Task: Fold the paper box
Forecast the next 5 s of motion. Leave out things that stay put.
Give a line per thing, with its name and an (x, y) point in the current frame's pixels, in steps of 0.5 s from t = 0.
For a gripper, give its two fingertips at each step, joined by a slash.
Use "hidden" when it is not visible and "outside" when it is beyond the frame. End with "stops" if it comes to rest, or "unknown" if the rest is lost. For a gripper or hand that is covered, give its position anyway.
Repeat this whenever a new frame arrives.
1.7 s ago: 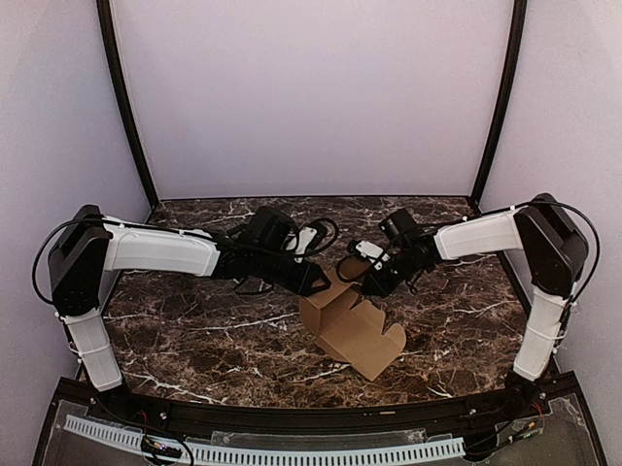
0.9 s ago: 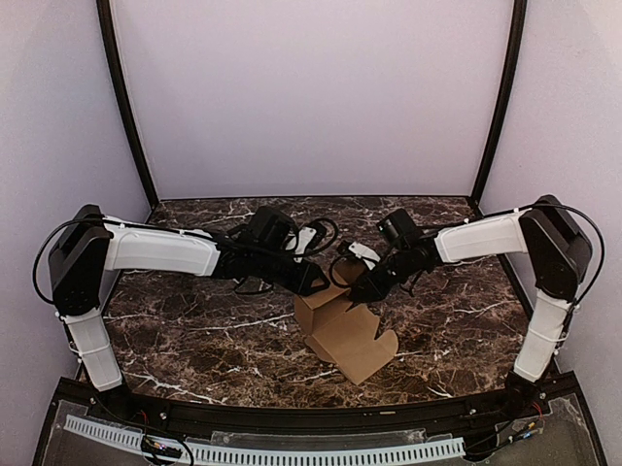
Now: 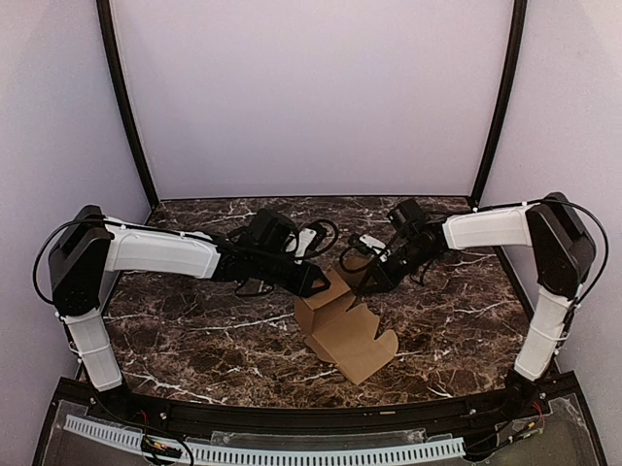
right gripper: (358, 296)/(355, 293) (352, 303)/(350, 300) (347, 308)/(345, 305) (341, 305)/(339, 302) (346, 301)/(344, 297) (367, 283)/(364, 280) (380, 259)/(377, 256) (369, 278)/(366, 274) (358, 290)/(356, 287) (355, 295)/(353, 291) (352, 299)/(350, 295)

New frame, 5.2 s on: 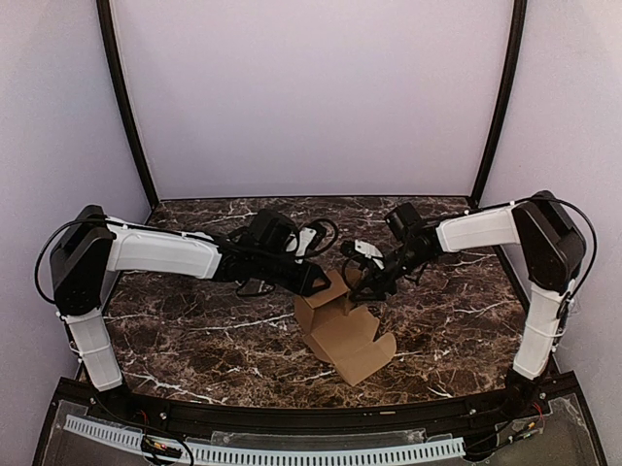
brown cardboard box: (341, 322) (345, 322) (347, 319) (344, 319) (341, 311) (337, 308) (335, 308) stops
left gripper: (330, 286)/(331, 282) (330, 283)/(330, 280) (326, 280)/(326, 276) (324, 271)/(324, 267) (317, 277)/(317, 273) (307, 266)/(307, 262) (305, 283)/(306, 279) (309, 297)/(310, 293) (312, 309)/(315, 305) (309, 305)/(310, 300) (304, 298)/(304, 293)
right gripper: (351, 301)/(349, 297) (348, 302)/(346, 298) (347, 297)/(345, 293) (343, 296)/(341, 292) (334, 290)/(332, 286) (332, 293)/(330, 289) (337, 272)/(336, 269) (333, 281)/(331, 277) (326, 294)/(324, 290) stops

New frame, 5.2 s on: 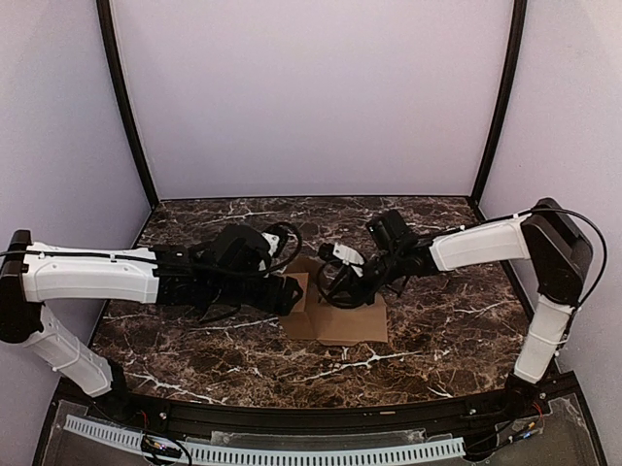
brown cardboard box: (331, 306) (330, 306) (329, 307) (328, 307) (328, 307) (327, 312) (323, 334) (310, 346) (301, 350) stops
left gripper: (302, 295)/(302, 290) (288, 306)/(288, 301) (273, 317)/(274, 313) (266, 287)/(267, 283) (288, 308)/(288, 304) (290, 326)/(291, 321) (276, 314)/(277, 309) (276, 309)/(277, 305) (289, 329)/(290, 325) (288, 334)/(289, 330) (280, 335)/(281, 330)
right gripper: (328, 298)/(326, 294) (342, 278)/(340, 274) (357, 258)/(355, 254) (345, 250)/(343, 246) (324, 244)/(322, 240) (310, 263)/(308, 259) (333, 283)/(331, 279) (350, 297)/(348, 293) (348, 313)/(346, 309) (352, 320)/(350, 316) (358, 325)/(356, 321)

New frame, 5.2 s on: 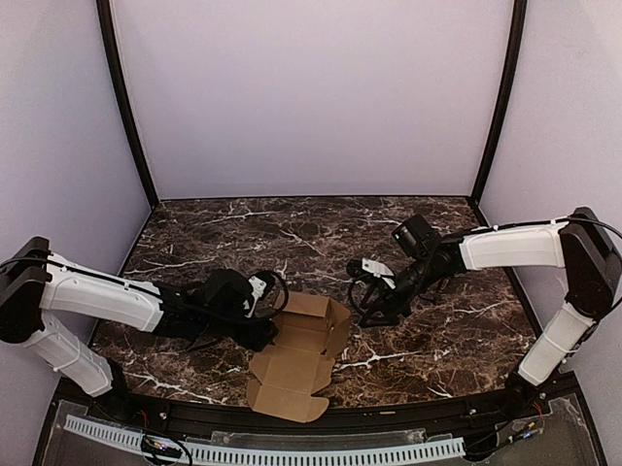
brown cardboard box: (298, 352) (296, 351) (287, 346) (291, 324) (293, 308) (296, 307) (302, 306) (319, 297) (336, 291) (353, 294) (354, 302)
left gripper: (277, 335)/(278, 330) (281, 326)/(280, 321) (277, 320)/(275, 317) (276, 305)/(273, 302) (276, 291)/(272, 289) (278, 290)/(274, 288) (280, 290)/(276, 288) (292, 288)/(288, 285) (312, 279)/(310, 275) (283, 281)/(283, 276) (282, 288)/(281, 283)
right gripper: (361, 326)/(359, 322) (362, 328)/(361, 324) (361, 323)/(359, 319) (338, 306)/(336, 302) (325, 292)/(323, 288) (312, 288)/(310, 285) (309, 286)/(307, 282) (314, 269)/(313, 264) (320, 262)/(319, 257) (329, 268)/(327, 263) (327, 280)/(325, 275)

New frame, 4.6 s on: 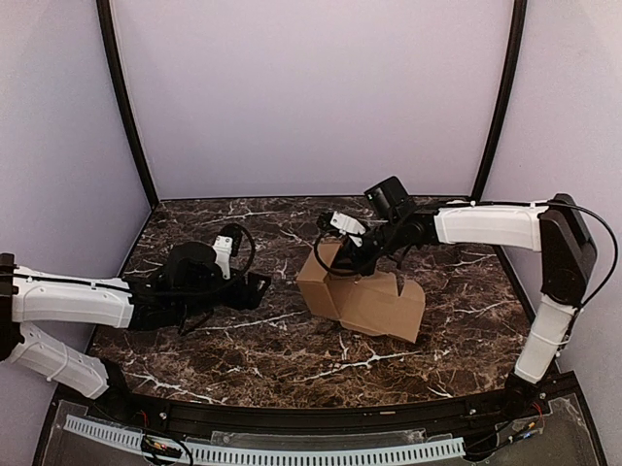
brown cardboard box: (358, 295) (352, 305) (345, 311) (340, 303) (347, 306) (354, 317) (361, 327) (363, 332) (363, 336) (363, 339) (367, 342)
left gripper: (271, 282)/(270, 278) (286, 290)/(285, 285) (297, 296)/(296, 291) (292, 301)/(291, 296) (300, 303)/(299, 299) (299, 295)/(298, 291) (298, 287)/(297, 283) (331, 269)/(331, 265) (344, 291)/(345, 285) (364, 305)/(366, 299) (365, 324)/(367, 319)
right gripper: (331, 271)/(329, 266) (325, 283)/(323, 278) (318, 291)/(316, 286) (310, 281)/(308, 276) (318, 284)/(316, 279) (330, 293)/(329, 288) (342, 303)/(341, 298) (345, 305)/(344, 300) (362, 323)/(361, 319) (390, 299)/(388, 295) (397, 288)/(395, 284)

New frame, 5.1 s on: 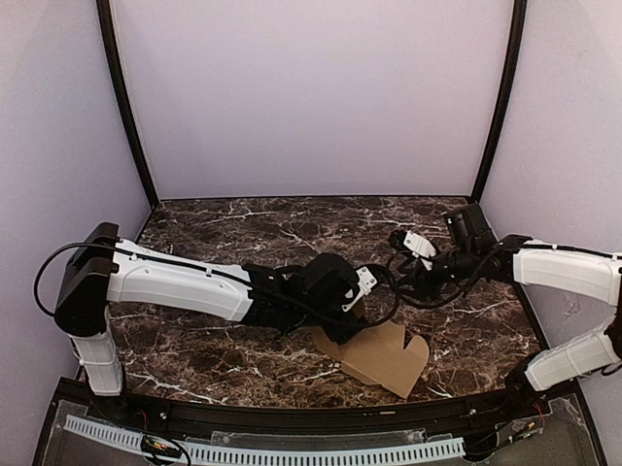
brown cardboard box: (367, 343) (366, 341) (375, 334) (362, 332) (330, 322) (320, 325) (320, 326) (311, 335) (312, 339) stops
left gripper: (364, 327)/(367, 321) (345, 266)/(346, 261) (348, 283)/(349, 278) (340, 286)/(341, 281) (315, 276)/(316, 271) (314, 276)/(315, 271) (309, 286)/(310, 281) (294, 315)/(297, 310) stops
right gripper: (398, 286)/(396, 282) (372, 307)/(370, 303) (360, 316)/(358, 312) (350, 309)/(348, 305) (320, 301)/(318, 297) (315, 301)/(313, 297) (314, 296)/(312, 291) (312, 324)/(311, 319) (314, 325)/(313, 321) (315, 331)/(313, 327) (308, 319)/(306, 315)

